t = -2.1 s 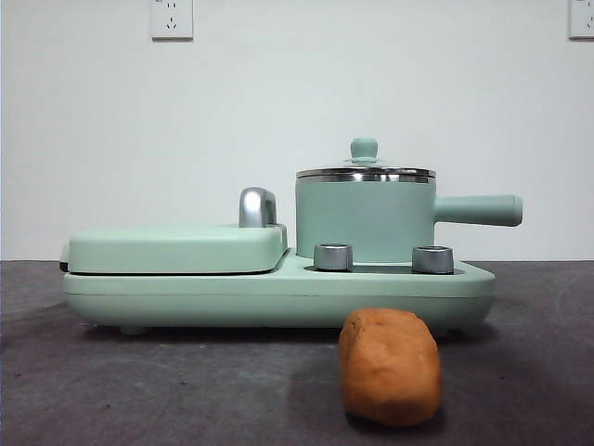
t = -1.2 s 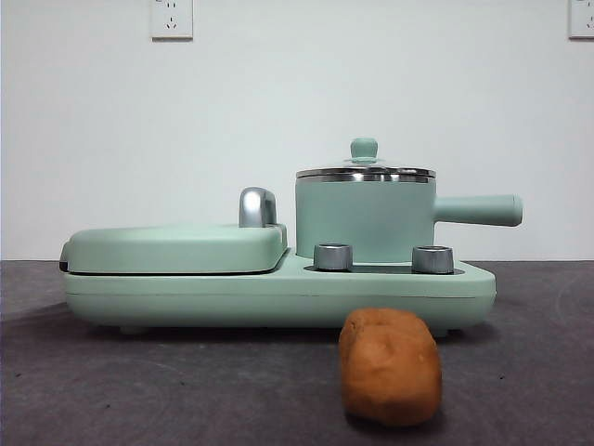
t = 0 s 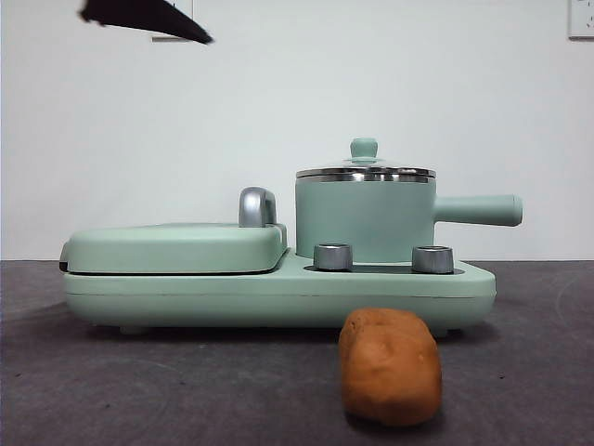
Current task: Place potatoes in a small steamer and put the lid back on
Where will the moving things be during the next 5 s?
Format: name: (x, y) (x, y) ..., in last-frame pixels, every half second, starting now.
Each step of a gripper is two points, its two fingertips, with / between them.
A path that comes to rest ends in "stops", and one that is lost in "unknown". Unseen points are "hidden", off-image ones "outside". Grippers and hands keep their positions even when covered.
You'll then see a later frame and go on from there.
glass lid with green knob: (365, 166) (365, 166) (365, 166) (365, 166) (365, 166) (365, 166) (364, 165) (348, 137) (293, 95) (223, 80) (181, 79)
orange-brown potato: (390, 367) (390, 367) (390, 367) (390, 367) (390, 367) (390, 367) (390, 367) (390, 367) (390, 367) (390, 367) (382, 335)
left gripper: (213, 41)/(260, 0) (290, 94)/(335, 57) (342, 125)/(388, 105) (347, 147)/(394, 136) (345, 156)/(393, 146) (351, 158)/(385, 152) (353, 156)/(380, 152) (337, 123)/(364, 119) (283, 76)/(312, 76) (216, 60)/(244, 62) (172, 59)/(201, 62)
right gripper: outside outside outside outside outside outside outside outside (450, 25)/(531, 61) (355, 161)/(457, 203) (325, 308)/(426, 307)

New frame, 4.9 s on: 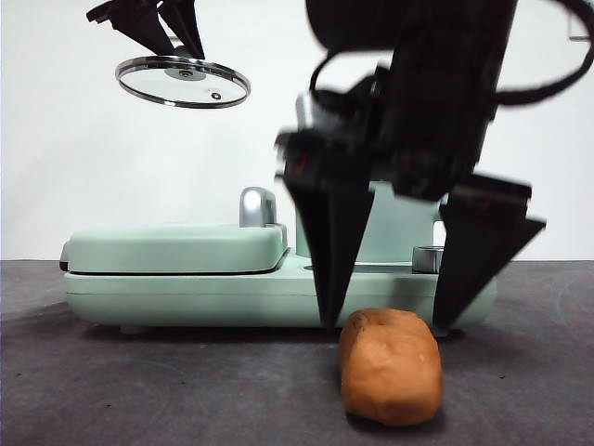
glass lid with green knob: (183, 79) (176, 80) (175, 81) (175, 82) (173, 83) (187, 82) (255, 70) (324, 72) (368, 106) (368, 145) (363, 160)
orange-brown potato: (390, 367) (364, 256) (364, 130) (361, 167) hidden hidden hidden hidden hidden hidden hidden
left gripper: (174, 59)/(203, 61) (167, 60)/(196, 63) (165, 60)/(195, 63) (165, 61)/(195, 64) (164, 62)/(194, 65) (179, 60)/(207, 63) (245, 44)/(274, 45) (315, 47)/(344, 46) (357, 88)/(386, 85) (357, 133)/(384, 129) (352, 149)/(379, 145)
right gripper: (329, 327)/(440, 330) (316, 259)/(393, 250) (335, 135)/(385, 135) (338, 169)/(378, 173) (330, 188)/(390, 192) (357, 55)/(430, 74) outside outside outside outside outside

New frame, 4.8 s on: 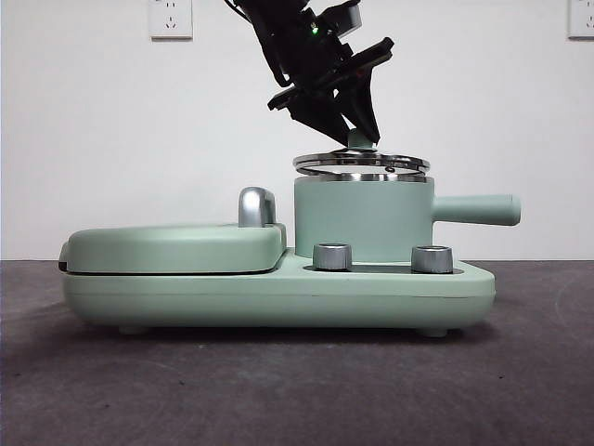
left gripper: (351, 148)/(378, 144) (355, 151)/(382, 147) (359, 154)/(387, 150) (355, 155)/(383, 151) (352, 155)/(379, 152) (342, 159)/(384, 152) (331, 164)/(390, 151) outside outside outside outside

